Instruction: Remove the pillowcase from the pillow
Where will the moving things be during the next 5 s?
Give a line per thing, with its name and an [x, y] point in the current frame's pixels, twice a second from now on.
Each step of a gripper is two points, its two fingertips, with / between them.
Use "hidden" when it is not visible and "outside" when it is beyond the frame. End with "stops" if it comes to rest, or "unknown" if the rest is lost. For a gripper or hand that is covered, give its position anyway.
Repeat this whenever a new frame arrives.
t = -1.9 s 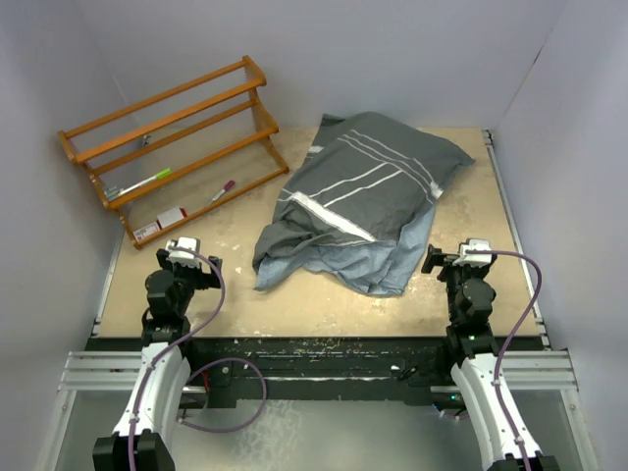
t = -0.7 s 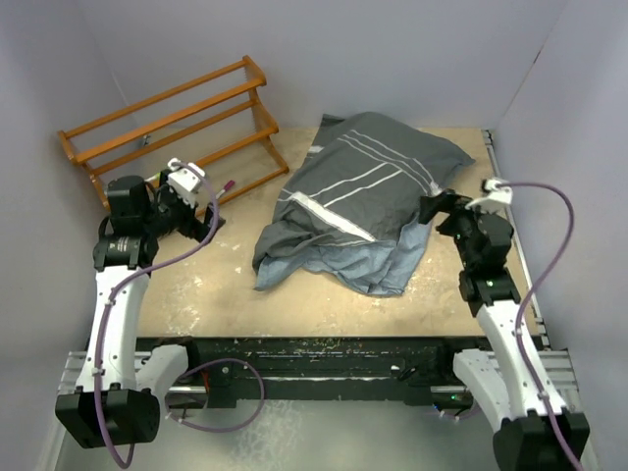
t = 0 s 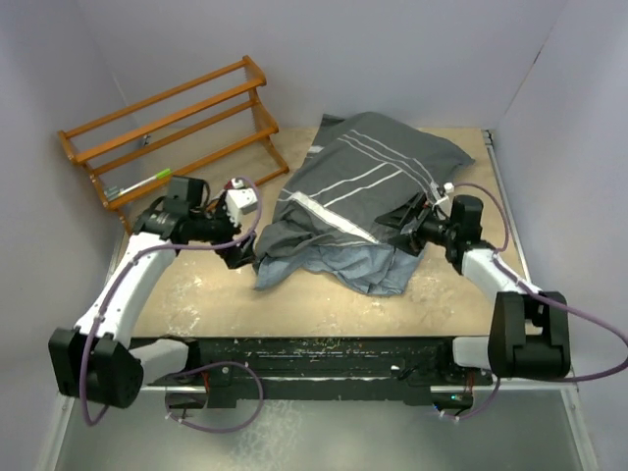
gray striped pillowcase: [359, 201] [359, 201] [359, 201] [359, 200] [358, 200] [357, 206] [357, 208] [358, 207] [358, 205] [349, 214] [339, 224]
robot's left gripper: [242, 233]/[258, 258] [271, 240]/[282, 266] [277, 251]/[280, 256] [261, 247]/[261, 247] [254, 241]/[254, 241] [264, 238]/[267, 244] [283, 240]/[288, 261] [291, 273]/[291, 273] [297, 208]/[297, 208] [256, 244]/[256, 244] [231, 270]/[231, 270]
robot's right gripper: [377, 218]/[387, 237] [422, 169]/[453, 182] [341, 238]/[370, 232] [332, 256]/[353, 246] [329, 251]/[334, 248] [320, 304]/[320, 304] [315, 316]/[323, 314] [341, 294]/[359, 295] [327, 267]/[350, 265] [332, 234]/[356, 232] [315, 232]/[334, 226]

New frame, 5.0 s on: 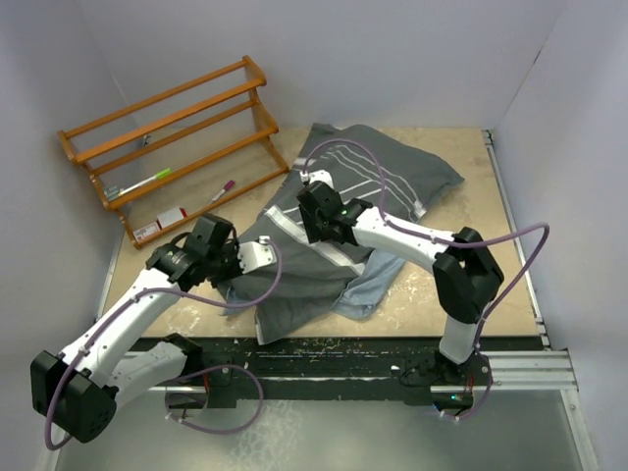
gray striped pillowcase: [339, 224] [326, 222] [313, 219] [304, 216] [306, 210] [306, 200] [299, 218] stops
robot's left gripper: [230, 268]/[230, 268] [175, 206]/[191, 223] [235, 247]/[241, 276] [178, 223]/[197, 245] [149, 208]/[174, 225] [160, 200]/[188, 230] [192, 212]/[213, 252] [249, 231]/[255, 265] [242, 200]/[242, 200] [233, 111]/[233, 111] [253, 106]/[253, 106]
robot's right gripper: [316, 231]/[335, 225] [386, 176]/[413, 184] [339, 225]/[367, 222] [254, 306]/[260, 273] [245, 279]/[245, 268] [240, 169]/[240, 169] [257, 154]/[257, 154] [249, 140]/[249, 140] [289, 138]/[289, 138] [316, 132]/[327, 128] [268, 213]/[290, 186]

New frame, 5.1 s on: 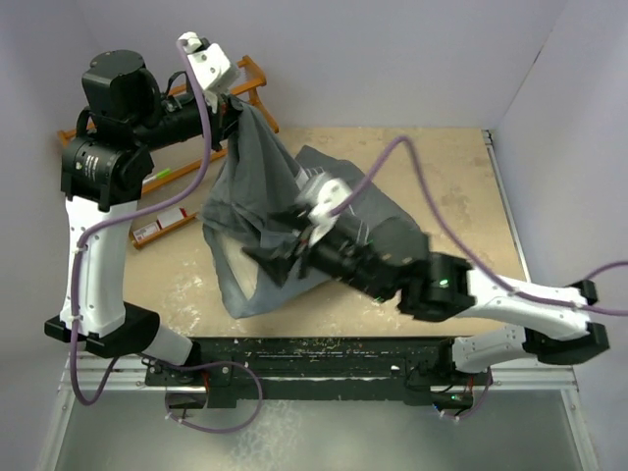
gray striped pillowcase: [297, 221] [304, 218] [306, 218] [308, 214] [322, 213] [321, 197] [316, 193] [310, 194] [317, 201] [318, 218] [294, 225]
cream pillow: [306, 232] hidden hidden [314, 224] [316, 216] [318, 205] [312, 194] [307, 189] [314, 193] [310, 199] [277, 199]
robot's left gripper: [258, 109]/[258, 109] [266, 111]/[266, 111] [266, 119]/[266, 119] [268, 122]/[268, 122] [251, 137]/[265, 157] [251, 128]/[276, 169] [248, 139]/[257, 152] [240, 132]/[240, 132] [222, 129]/[222, 129] [229, 185]/[249, 212] [211, 154]/[229, 208]
robot's right gripper: [242, 244]/[266, 212] [222, 282]/[241, 259] [250, 287]/[274, 260] [262, 289]/[283, 263] [295, 231]/[296, 231] [307, 191]/[308, 190] [298, 188]/[299, 188] [314, 201]/[315, 200] [340, 218]/[340, 217] [345, 210]/[345, 209] [277, 196]/[278, 196]

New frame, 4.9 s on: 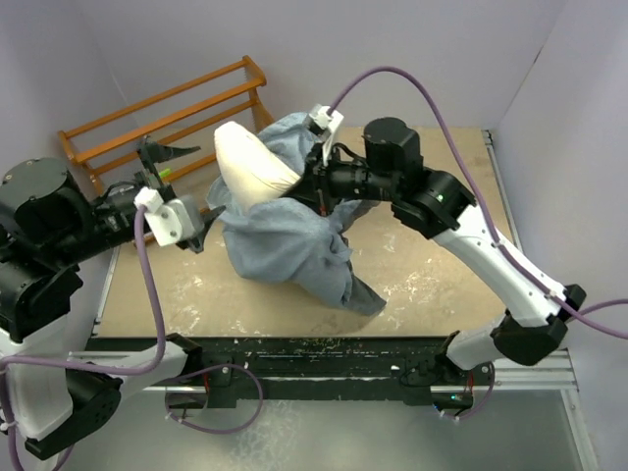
gray striped pillowcase: [293, 222] [295, 250] [298, 259] [308, 255] [316, 250] [289, 211] [276, 200] [272, 205] [271, 211] stops
cream pillow: [278, 196] [270, 220] [265, 232] [274, 234] [282, 233] [274, 194] [268, 183] [265, 188] [264, 193] stops
robot's left gripper: [205, 147]/[228, 201] [238, 171]/[239, 219] [229, 183]/[228, 232] [237, 196]/[233, 240] [253, 235]/[253, 235] [255, 156]/[255, 156] [247, 154]/[248, 154] [241, 157]/[241, 157] stops
robot's right gripper: [282, 196]/[282, 195] [263, 222]/[263, 221] [260, 233]/[260, 232] [253, 246]/[253, 245] [269, 247]/[269, 246] [319, 172]/[354, 150] [329, 177]/[359, 162] [347, 180]/[347, 180] [322, 204]/[347, 182] [323, 211]/[334, 189] [340, 197]/[340, 197]

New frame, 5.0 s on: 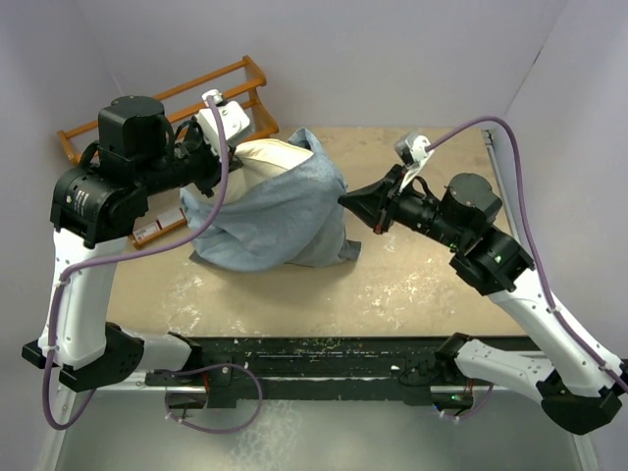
gray striped pillowcase: [271, 212] [275, 219] [278, 228] [278, 232] [278, 233] [278, 234] [284, 227] [296, 218] [303, 225] [294, 250] [298, 246]
cream pillow: [265, 193] [267, 191] [271, 193] [276, 200] [278, 204] [278, 208] [295, 193] [320, 173] [326, 182] [320, 191] [328, 175]
robot's left gripper: [241, 158]/[241, 158] [237, 154]/[237, 154] [221, 122]/[221, 122] [247, 154]/[247, 154] [254, 178]/[254, 178] [255, 187]/[255, 187] [256, 174]/[263, 194] [228, 192]/[249, 229] [230, 179]/[248, 208] [238, 218]/[238, 219] [226, 218]/[226, 218]
robot's right gripper: [341, 196]/[341, 196] [367, 213]/[367, 213] [360, 242]/[369, 241] [343, 143]/[377, 113] [266, 211]/[286, 173] [282, 207]/[305, 164] [295, 183]/[298, 178] [369, 156]/[372, 155] [351, 176]/[354, 174] [351, 179]/[353, 176] [372, 154]/[375, 152]

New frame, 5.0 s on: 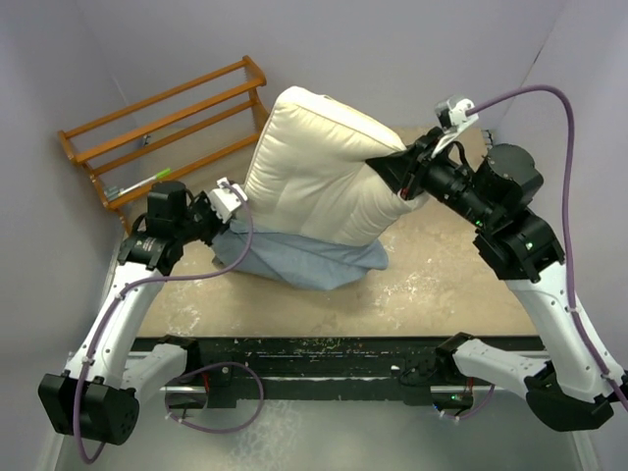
gray striped pillowcase: [298, 246] [300, 233] [292, 234] [286, 237] [280, 239] stops
cream pillow: [328, 175] [350, 146] [433, 72] [420, 100] [403, 130] [390, 161] [360, 203] [362, 214] [366, 223] stops
robot's left gripper: [226, 217]/[226, 218] [223, 213]/[223, 214] [213, 236]/[213, 236] [234, 189]/[238, 194] [242, 171]/[264, 198] [202, 193]/[228, 216] [201, 206]/[230, 225] [197, 218]/[228, 233] [196, 215]/[228, 228] [198, 228]/[230, 239] [199, 248]/[230, 259]
robot's right gripper: [373, 154]/[376, 151] [415, 123]/[419, 122] [514, 81]/[518, 81] [492, 87]/[497, 88] [418, 137]/[423, 136] [393, 146]/[397, 145] [325, 252]/[359, 236] [347, 249]/[383, 245] [358, 220]/[387, 226] [424, 223]/[457, 240] [435, 231]/[473, 241]

